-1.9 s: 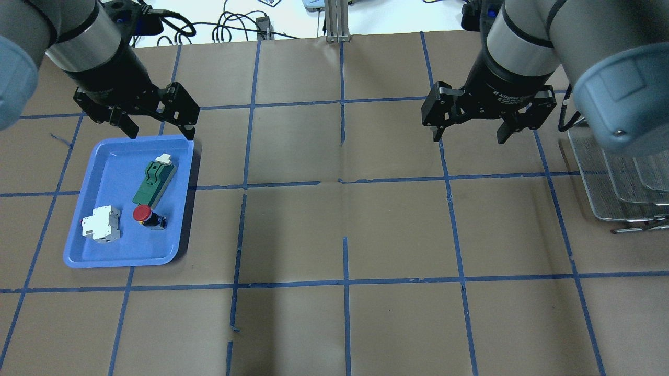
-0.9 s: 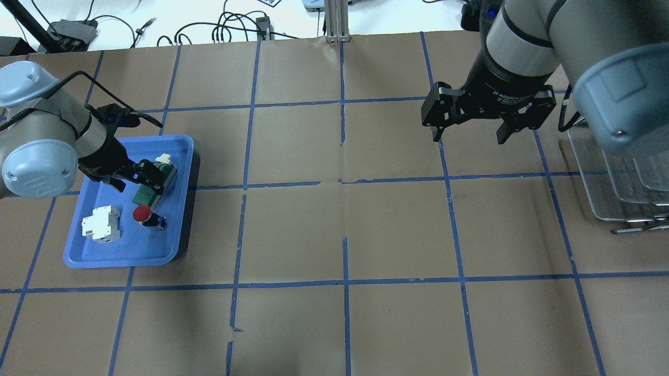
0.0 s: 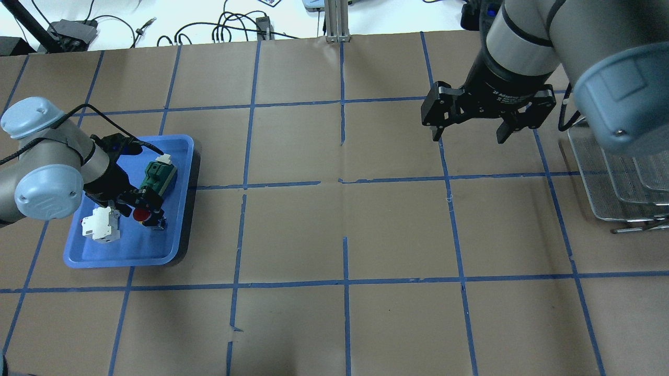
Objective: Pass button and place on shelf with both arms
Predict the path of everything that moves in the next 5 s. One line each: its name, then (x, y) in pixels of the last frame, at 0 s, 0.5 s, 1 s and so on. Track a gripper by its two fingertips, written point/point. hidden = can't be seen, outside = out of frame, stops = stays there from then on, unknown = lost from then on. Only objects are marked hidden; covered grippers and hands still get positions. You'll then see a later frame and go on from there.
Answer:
red push button: (148, 217) (149, 216) (157, 210) (189, 193) (245, 167) (318, 115) (330, 108) (335, 93) (348, 94) (357, 97) (362, 98)
robot's left gripper: (131, 214)/(162, 216) (143, 214)/(160, 215) (147, 208)/(160, 208) (197, 189)/(209, 186) (276, 147)/(283, 133) (318, 119)/(322, 101) (328, 113)/(330, 97) (334, 93)/(333, 76) (349, 100)/(349, 82) (358, 103)/(358, 86) (361, 103)/(361, 87)
robot's right gripper: (439, 136)/(497, 139) (438, 138)/(496, 141) (438, 140)/(496, 143) (437, 141)/(495, 143) (438, 140)/(496, 142) (448, 133)/(507, 137) (470, 127)/(521, 146) (467, 134)/(500, 166) (441, 119)/(460, 162) (432, 99)/(445, 145) (422, 82)/(433, 130)

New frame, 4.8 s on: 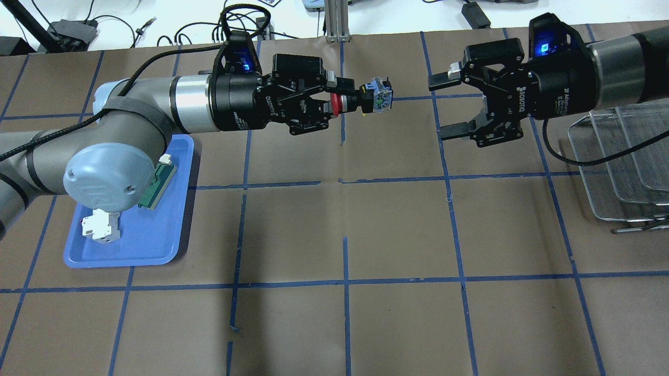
red push button: (362, 98) (362, 98) (363, 98) (363, 98) (363, 98) (363, 98) (364, 98) (365, 97) (383, 96) (454, 110) (548, 132)
robot's left gripper: (360, 104)/(360, 87) (361, 103)/(361, 86) (361, 103)/(362, 86) (361, 102)/(362, 85) (361, 102)/(362, 86) (361, 101)/(362, 85) (361, 101)/(362, 84) (360, 103)/(360, 81) (348, 109)/(348, 63) (289, 115)/(300, 75) (215, 131)/(246, 106)
robot's right gripper: (428, 86)/(440, 132) (415, 80)/(425, 128) (409, 77)/(416, 127) (403, 77)/(408, 126) (394, 71)/(398, 122) (374, 67)/(378, 117) (367, 79)/(369, 106) (368, 79)/(370, 103) (375, 75)/(378, 98) (452, 102)/(463, 115) (545, 123)/(564, 122)

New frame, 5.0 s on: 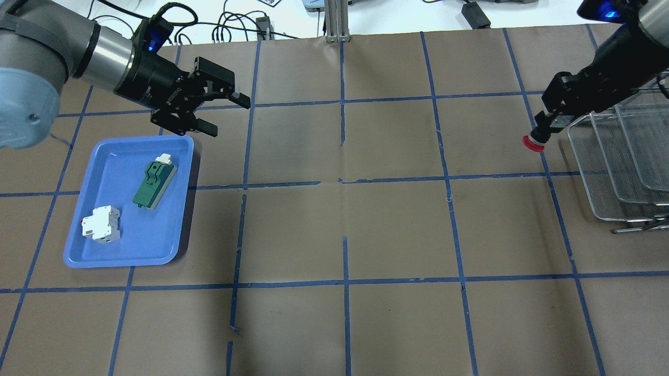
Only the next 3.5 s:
red push button: (540, 133) (625, 120) (665, 120) (666, 131) (666, 136) stops
robot's left gripper: (222, 132)/(251, 106) (159, 115)/(208, 108) (142, 115)/(196, 112) (146, 122)/(198, 121) (144, 122)/(197, 121) stops
robot's right gripper: (537, 123)/(556, 123) (626, 108)/(649, 102) outside outside (667, 109)/outside (604, 90)/(656, 77) (502, 99)/(560, 92) (466, 104)/(525, 104)

